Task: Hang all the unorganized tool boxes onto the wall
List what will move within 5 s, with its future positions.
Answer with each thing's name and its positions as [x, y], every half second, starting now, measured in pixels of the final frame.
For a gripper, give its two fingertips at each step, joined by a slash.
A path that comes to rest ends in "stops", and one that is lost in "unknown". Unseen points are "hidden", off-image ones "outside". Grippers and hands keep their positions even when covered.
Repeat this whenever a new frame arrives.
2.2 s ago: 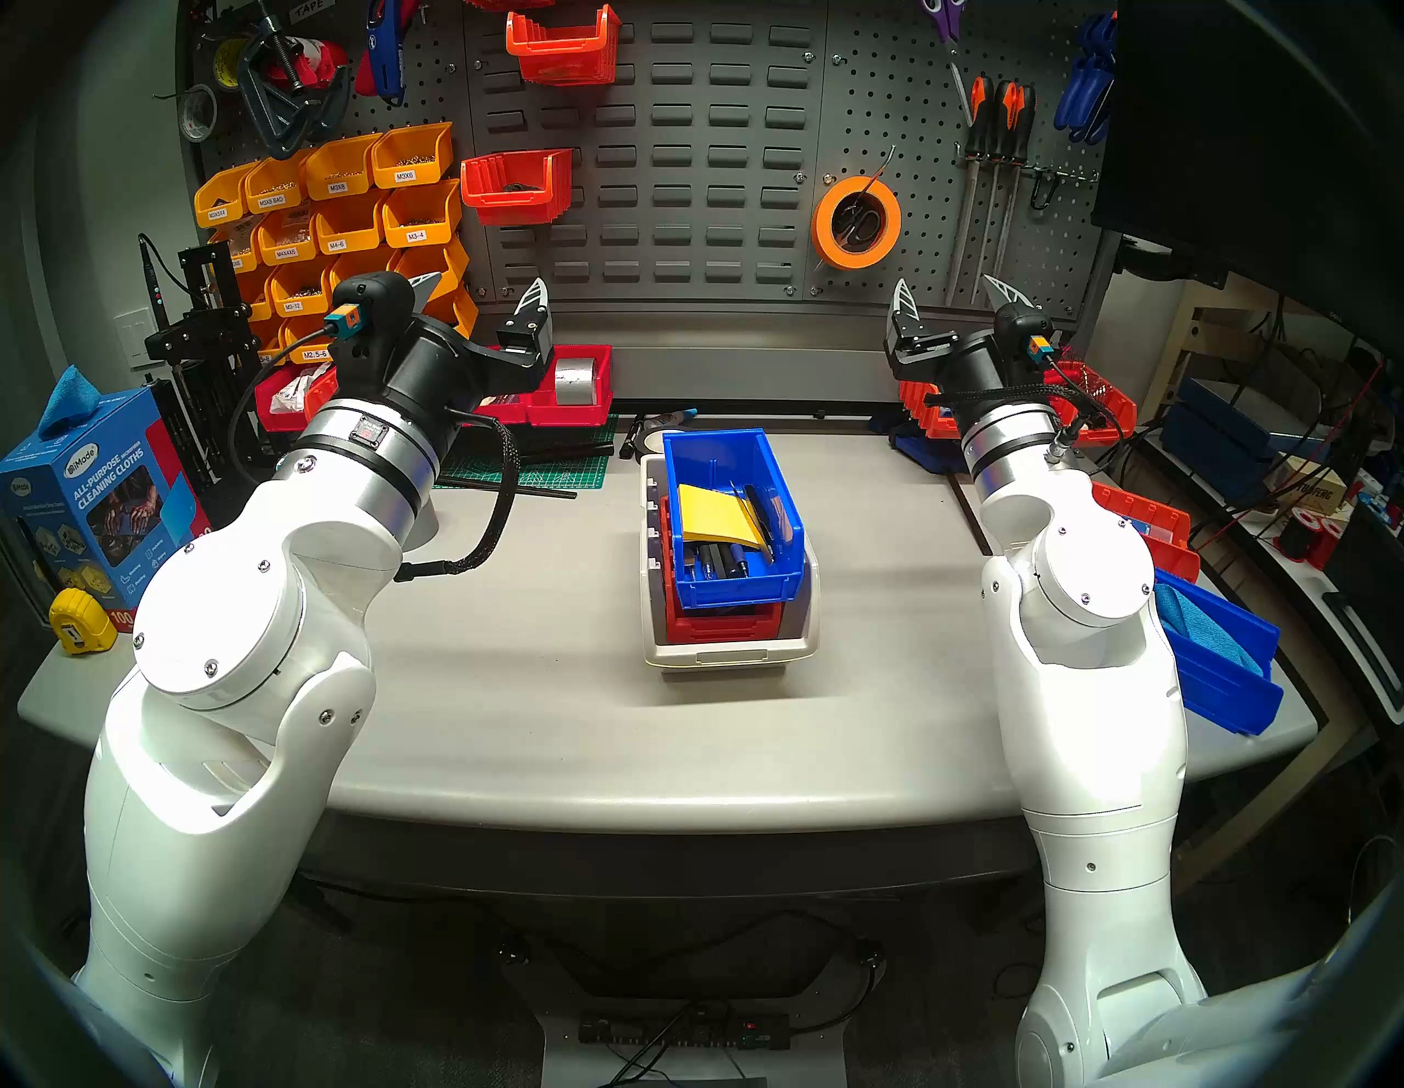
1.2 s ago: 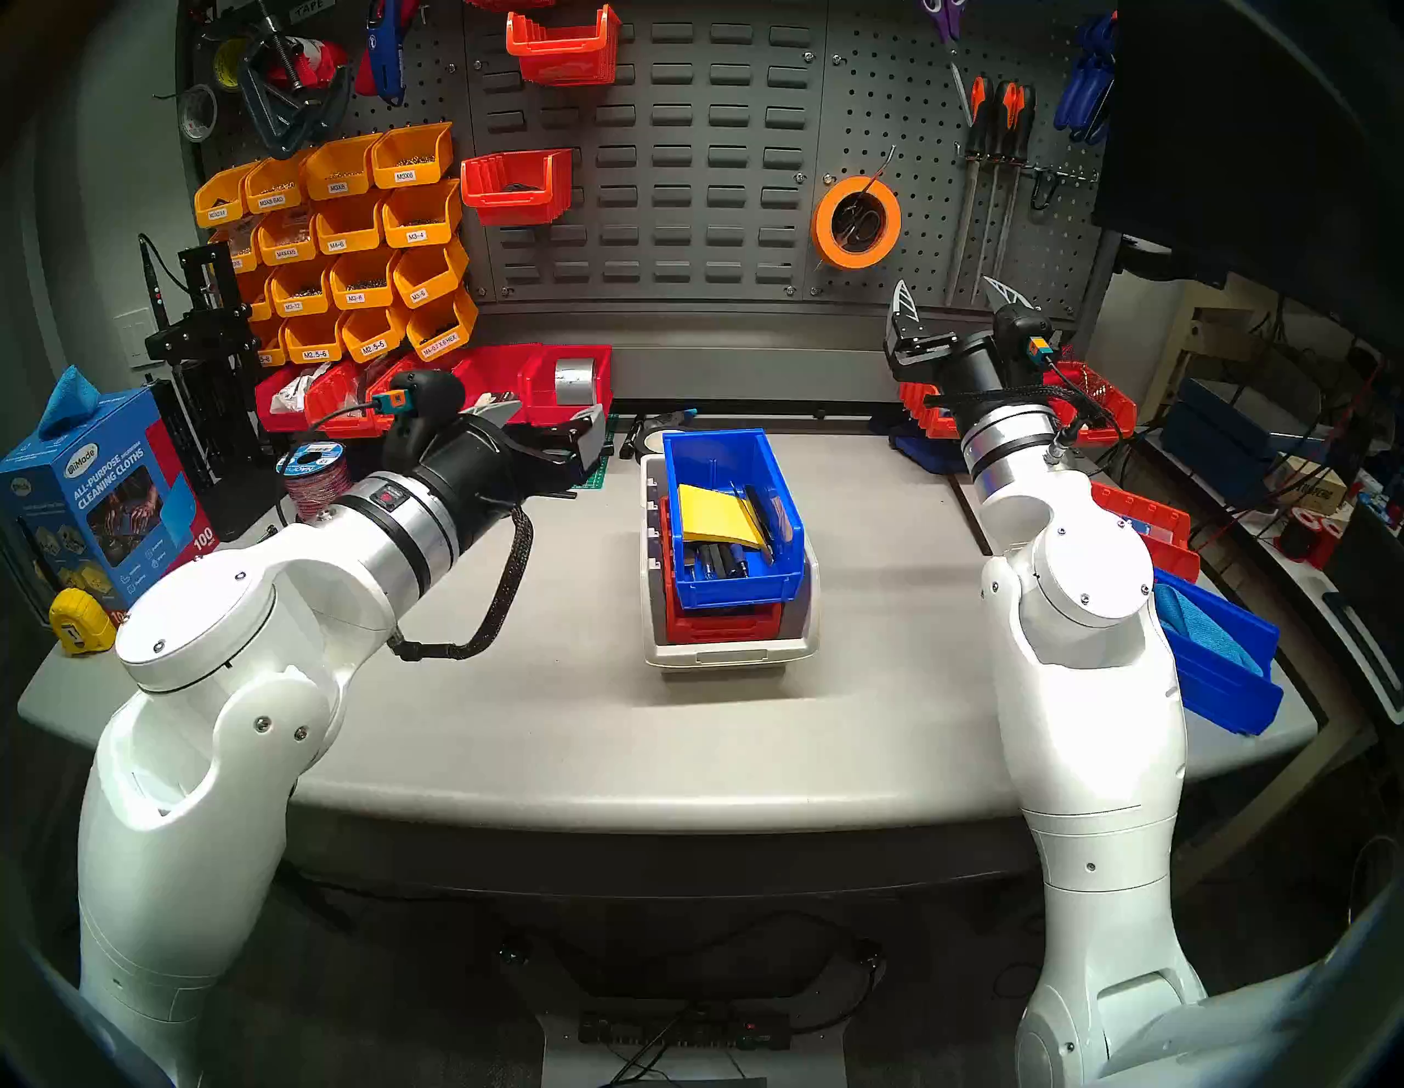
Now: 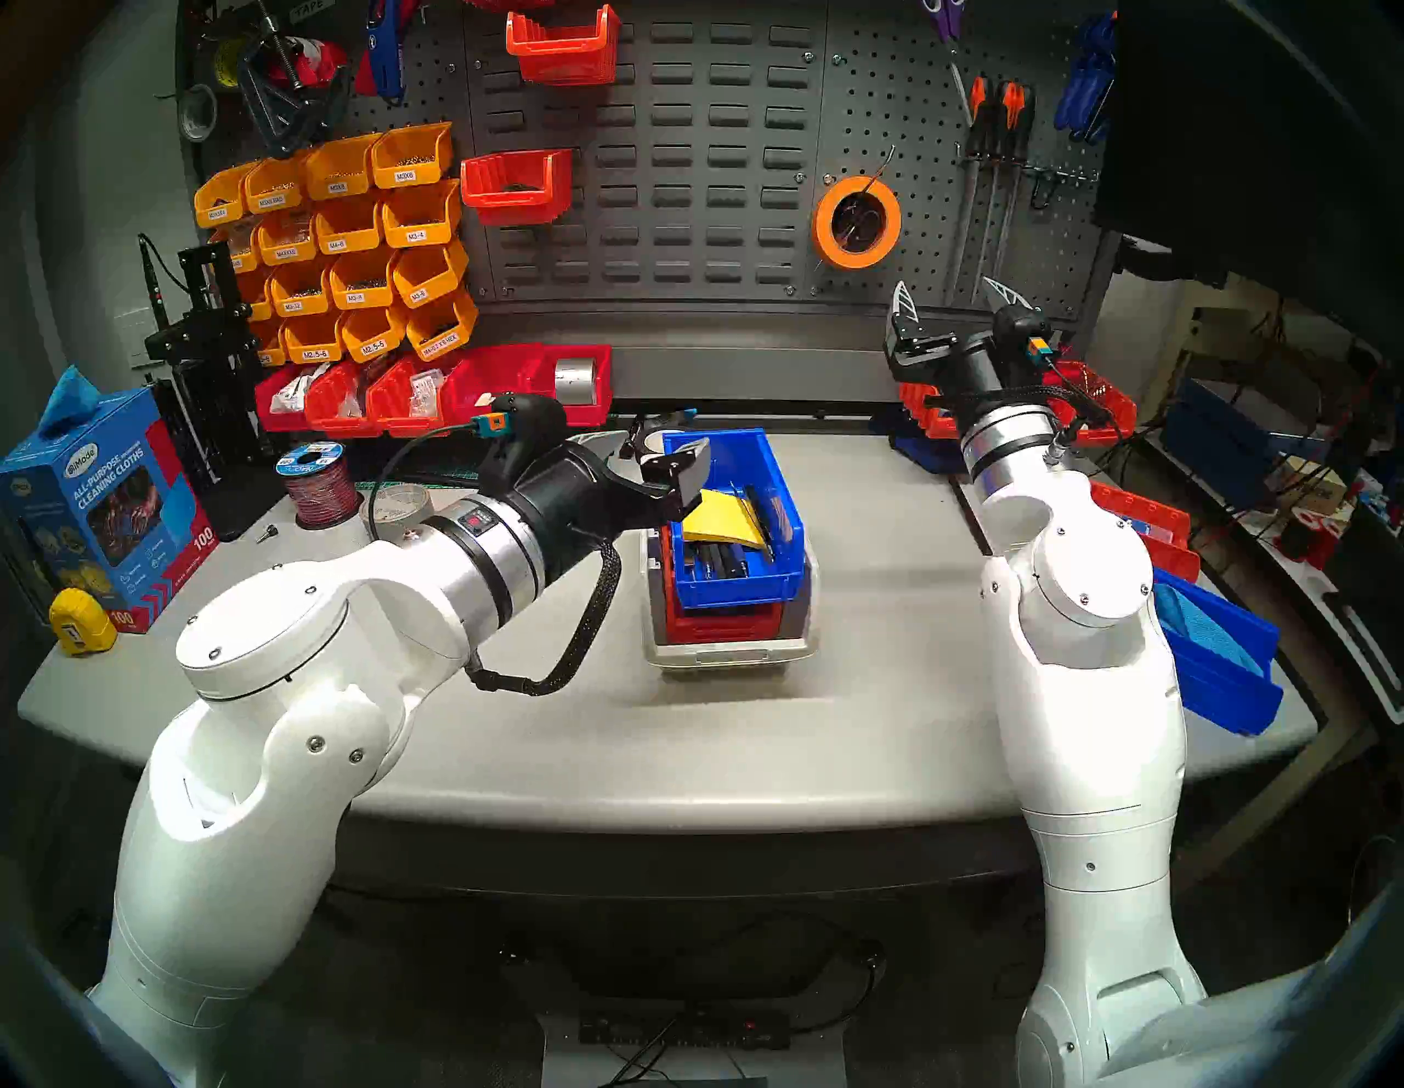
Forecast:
blue bin with yellow packet: [731, 520] [731, 520] [731, 520] [731, 520] [718, 521] [702, 497] [670, 429] [618, 379] [602, 388] [614, 421] [602, 409]
robot's left gripper: [600, 449]/[679, 459] [615, 484]/[694, 499] [624, 508]/[706, 523] [623, 516]/[707, 528] [645, 516]/[675, 519] [646, 506]/[660, 507] [613, 426]/[627, 425] [549, 372]/[562, 370] [529, 369]/[542, 368] [558, 415]/[569, 414] [545, 403]/[556, 402]

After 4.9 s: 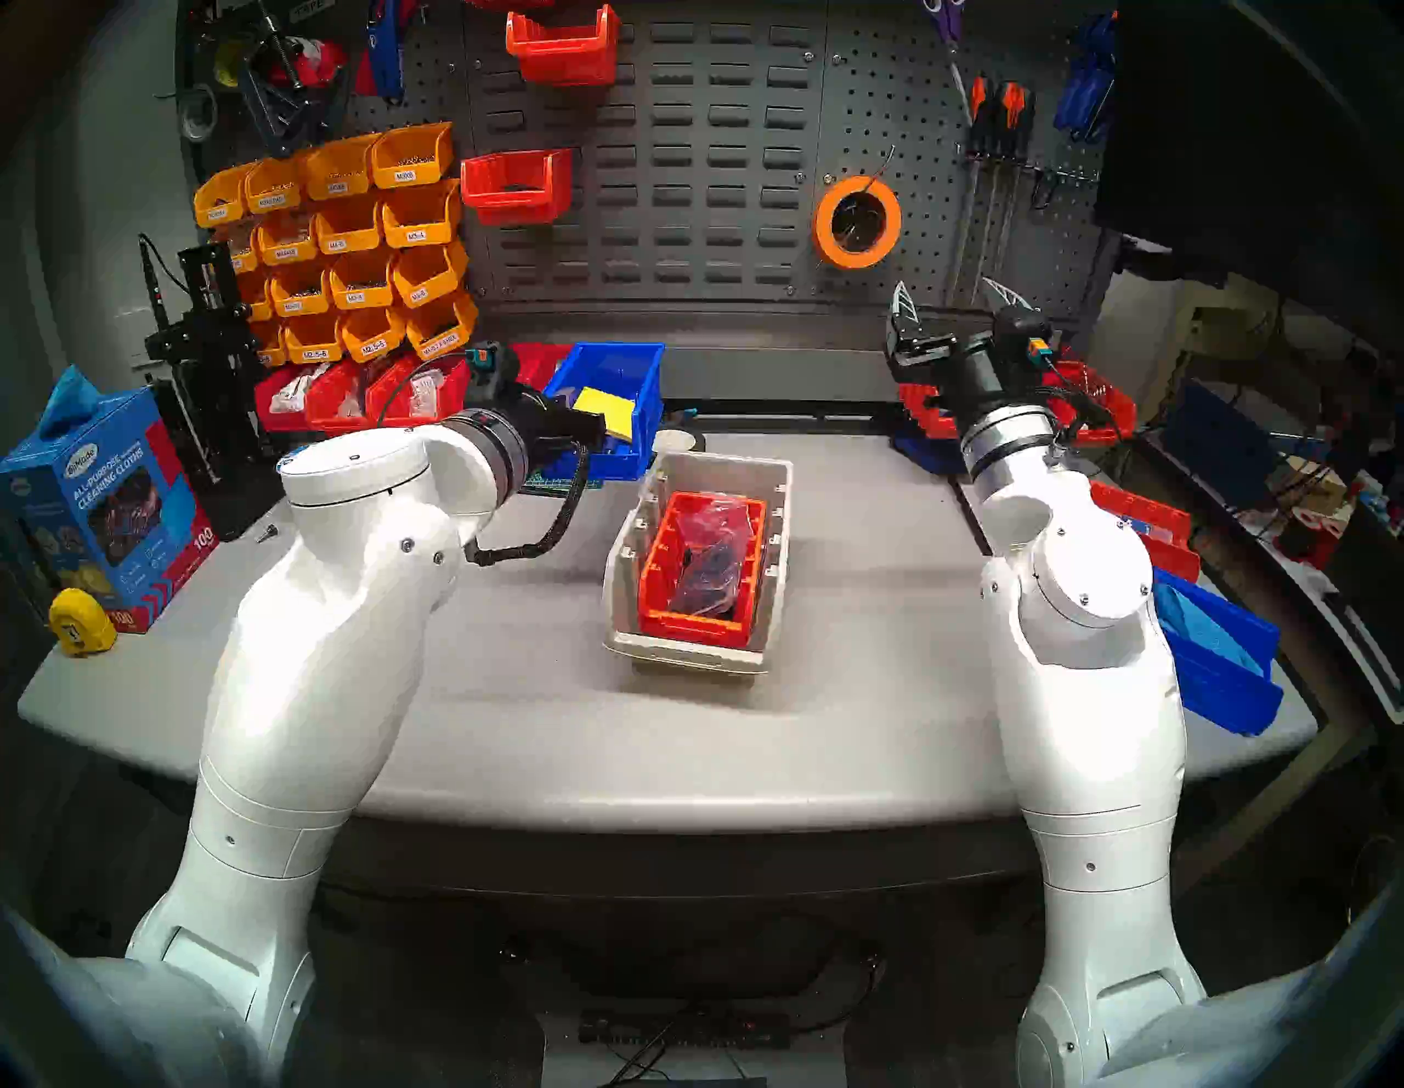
blue bin with yellow packet: [599, 410] [614, 406] [612, 406] [629, 398] [627, 400] [642, 405] [652, 407] [647, 404] [652, 397] [654, 395] [661, 390]
robot's left gripper: [544, 406]/[555, 406] [563, 404]/[573, 403] [566, 404]/[576, 402] [584, 399]/[594, 398] [579, 393]/[588, 393] [603, 408]/[613, 408] [611, 401]/[620, 401] [603, 400]/[612, 399] [607, 392]/[617, 391] stops

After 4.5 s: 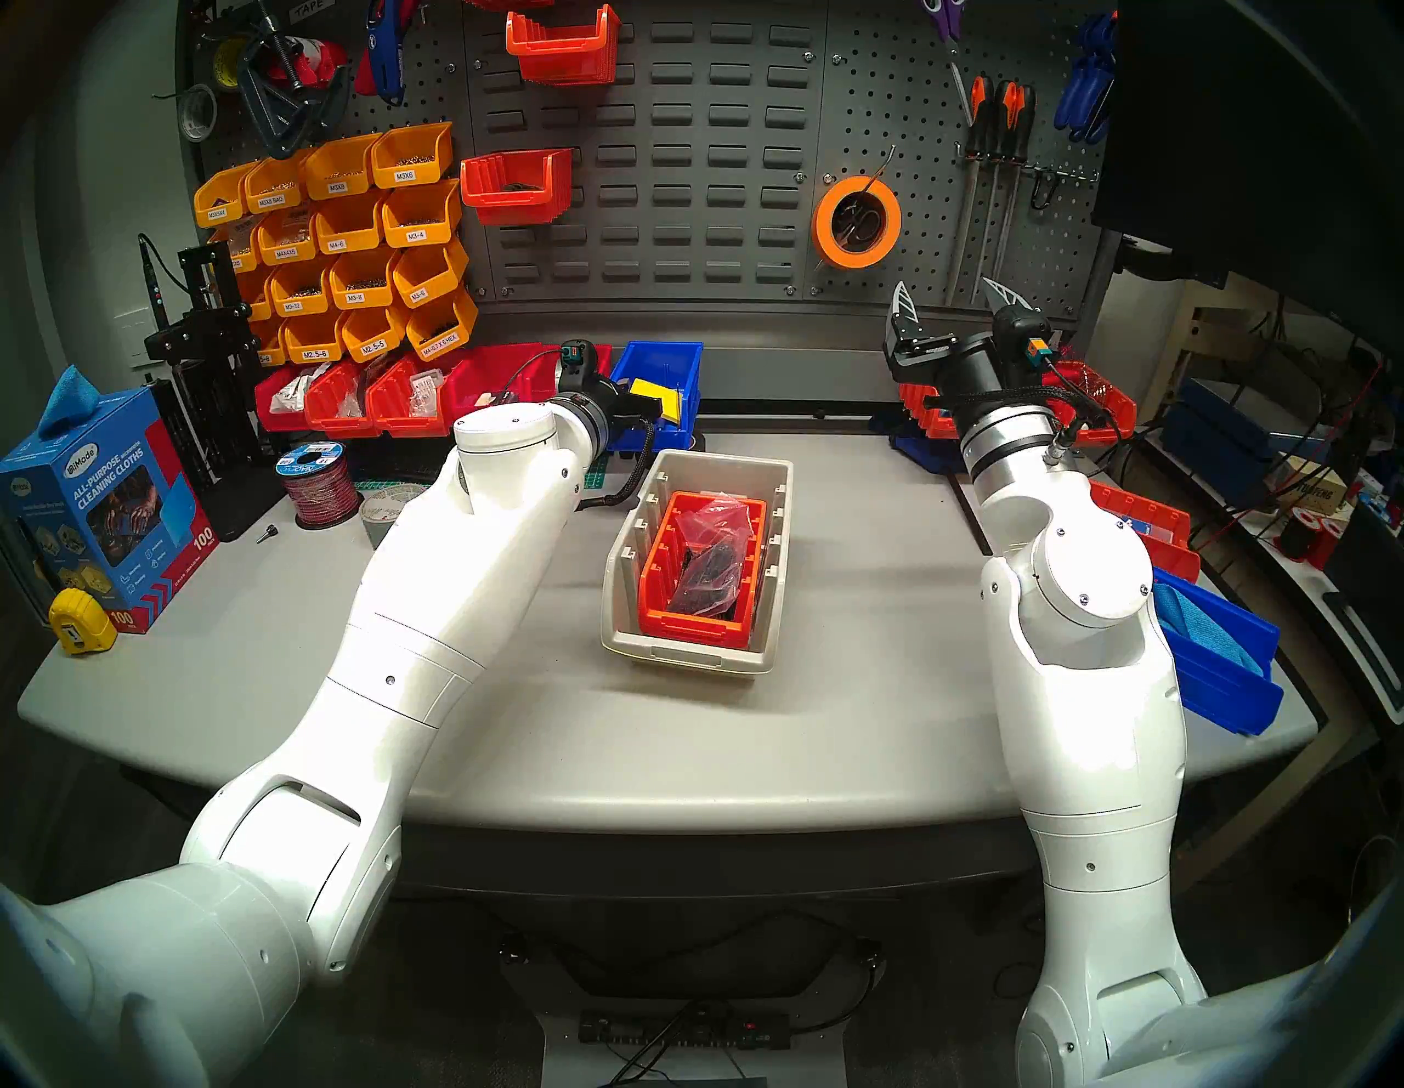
blue bin with yellow packet: [654, 395] [661, 390] [668, 385] [673, 383] [678, 384] [676, 388] [669, 391] [662, 394] [667, 394] [676, 394] [685, 393]
robot's left gripper: [609, 390]/[618, 390] [612, 393]/[621, 393] [628, 376]/[637, 375] [633, 376]/[642, 376] [641, 376]/[650, 376] [637, 376]/[646, 376] [620, 386]/[629, 386] [615, 385]/[624, 385] [616, 386]/[625, 386] [618, 386]/[648, 389] [615, 386]/[655, 390]

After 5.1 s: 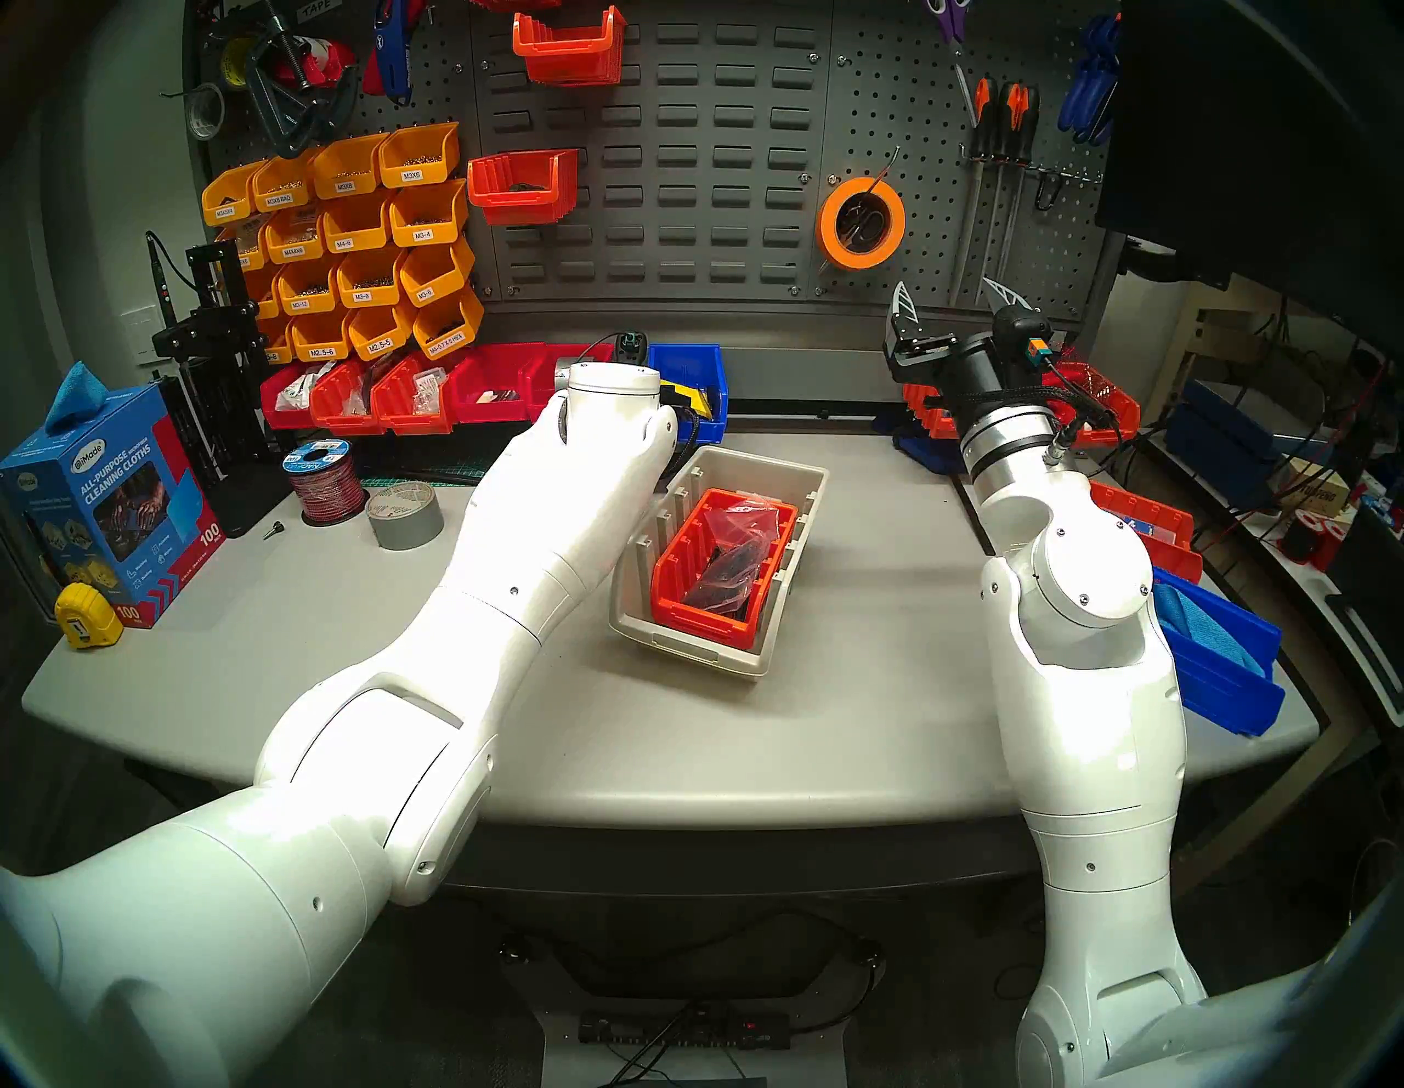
robot's left gripper: [616, 386]/[656, 389] [616, 356]/[670, 359] [588, 317]/[649, 319] [520, 283]/[581, 282] [460, 272]/[524, 268] [427, 305]/[489, 295] [437, 310]/[497, 299] [444, 301]/[503, 292] stops

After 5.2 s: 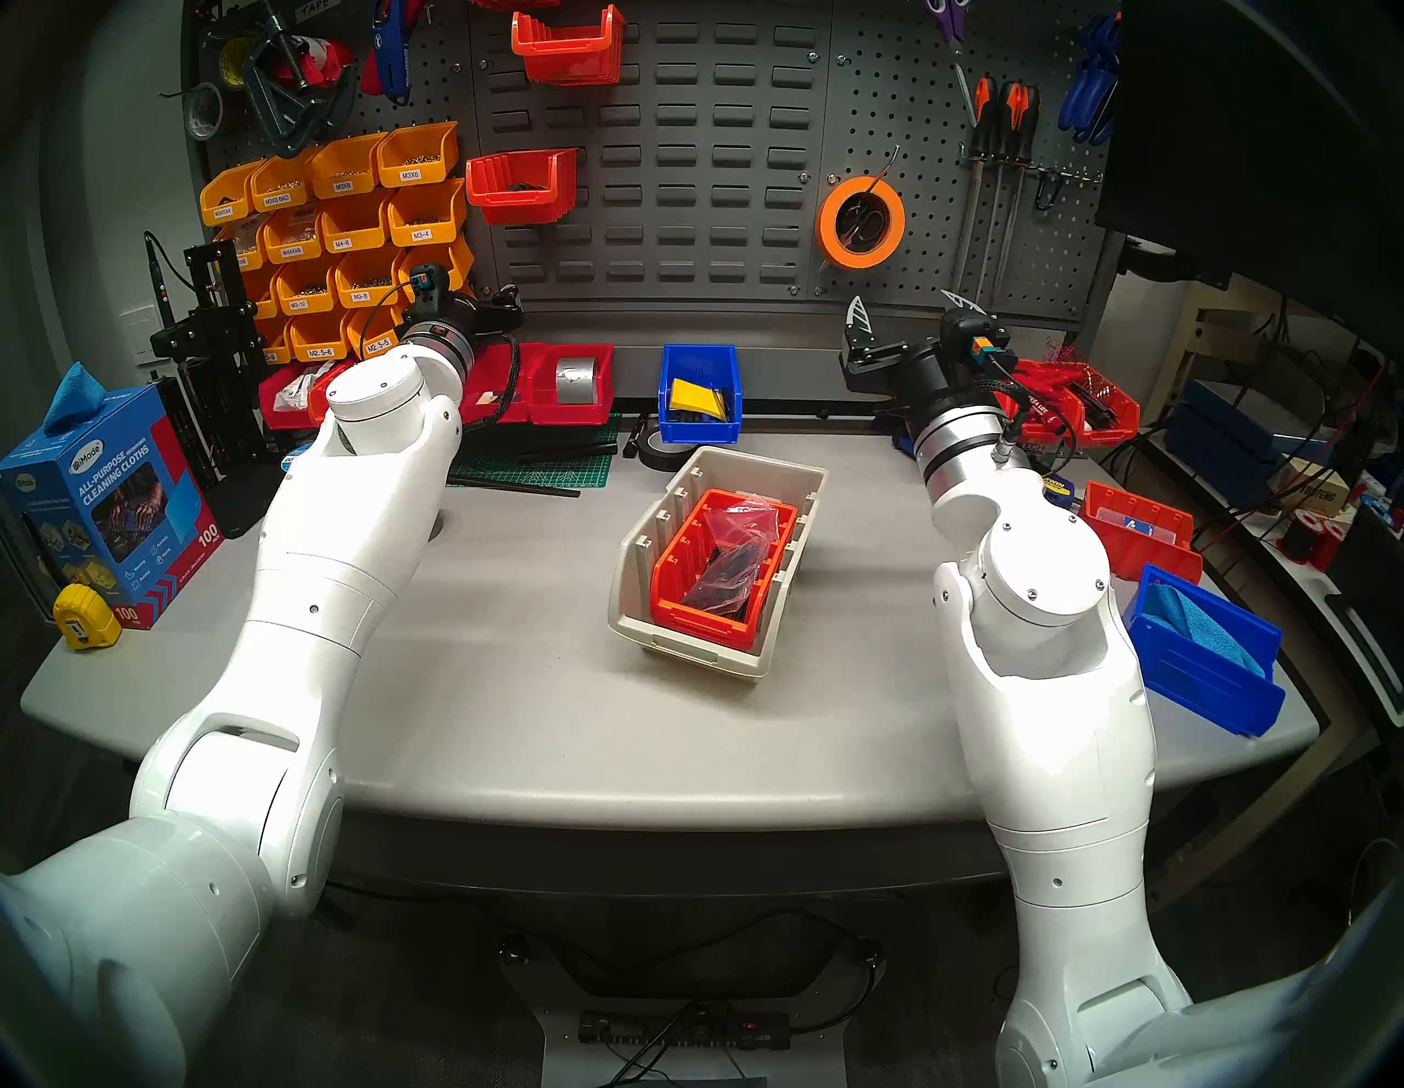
robot's right gripper: [953, 320]/[870, 325] [938, 353]/[848, 354] [918, 397]/[819, 395] [888, 484]/[793, 483] [893, 537]/[802, 530] [894, 552]/[805, 538] [955, 556]/[863, 537] [925, 538]/[832, 521] [925, 538]/[835, 517] [921, 548]/[833, 525] [918, 549]/[830, 527]

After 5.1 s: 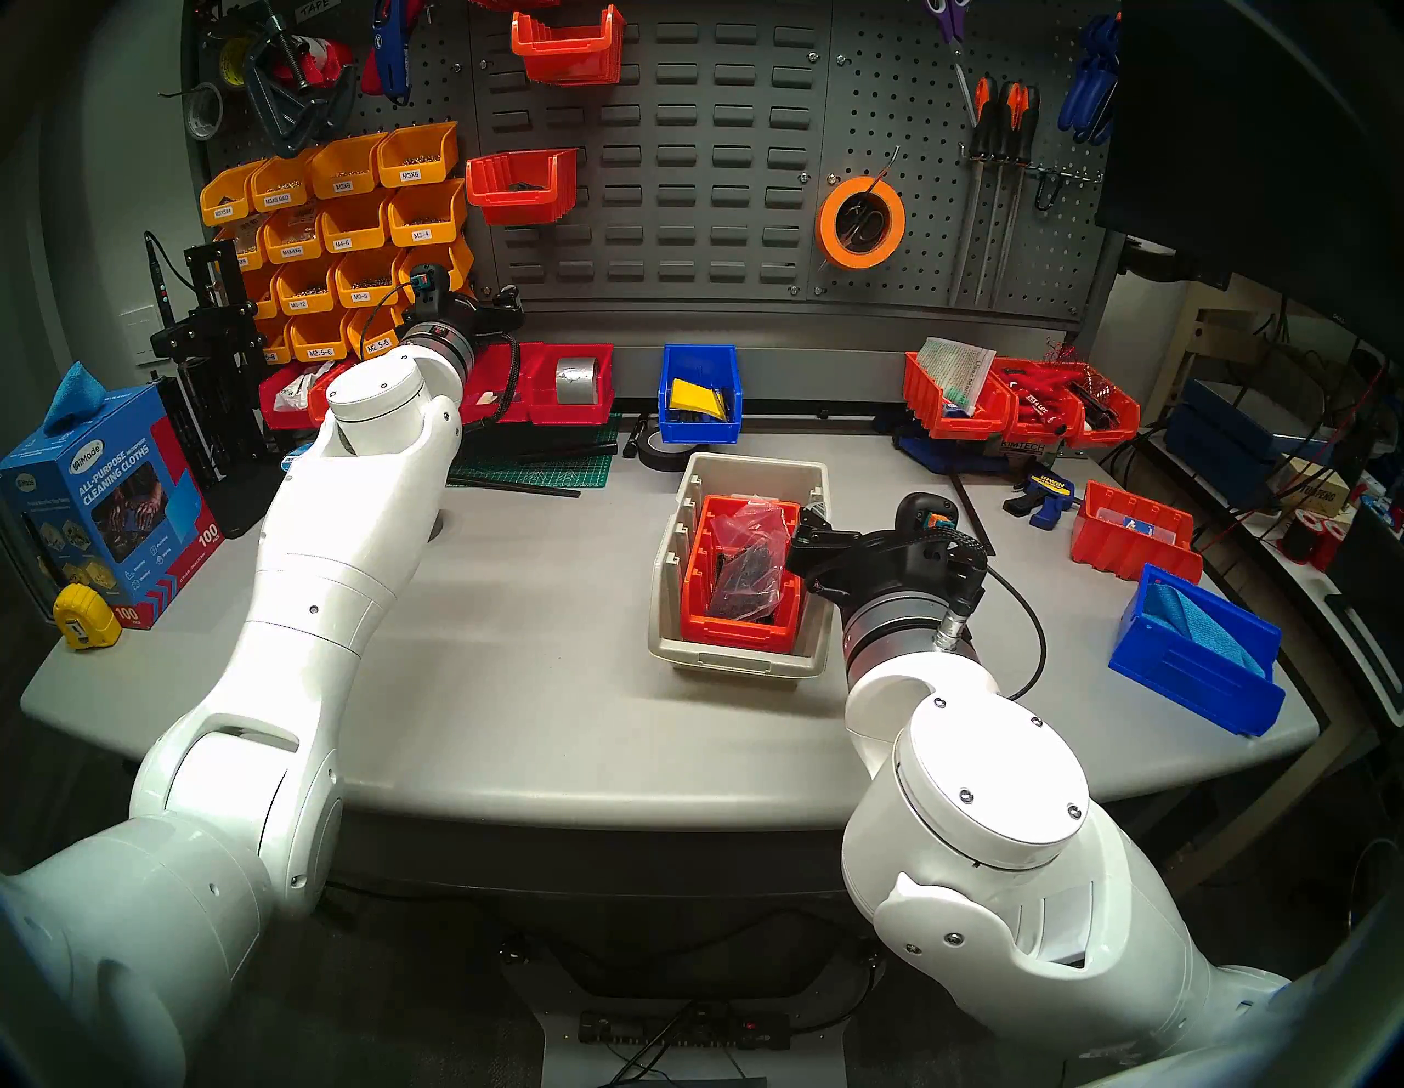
red bin with plastic bag: [744, 573] [744, 573] [753, 569] [770, 562] [787, 555] [808, 542] [839, 524] [875, 508] [875, 509] [885, 507] [903, 499]
large grey bin: [744, 568] [745, 568] [756, 565] [775, 558] [793, 552] [812, 538] [843, 517] [884, 503] [884, 504] [890, 505] [905, 492]
robot's right gripper: [917, 549]/[830, 526] [897, 599]/[815, 574] [892, 604]/[813, 576] [866, 598]/[846, 591] [879, 591]/[857, 586] [899, 567]/[877, 564] [932, 539]/[909, 538] [971, 515]/[950, 514] [968, 509]/[948, 510] [977, 505]/[958, 507] [994, 495]/[976, 497]

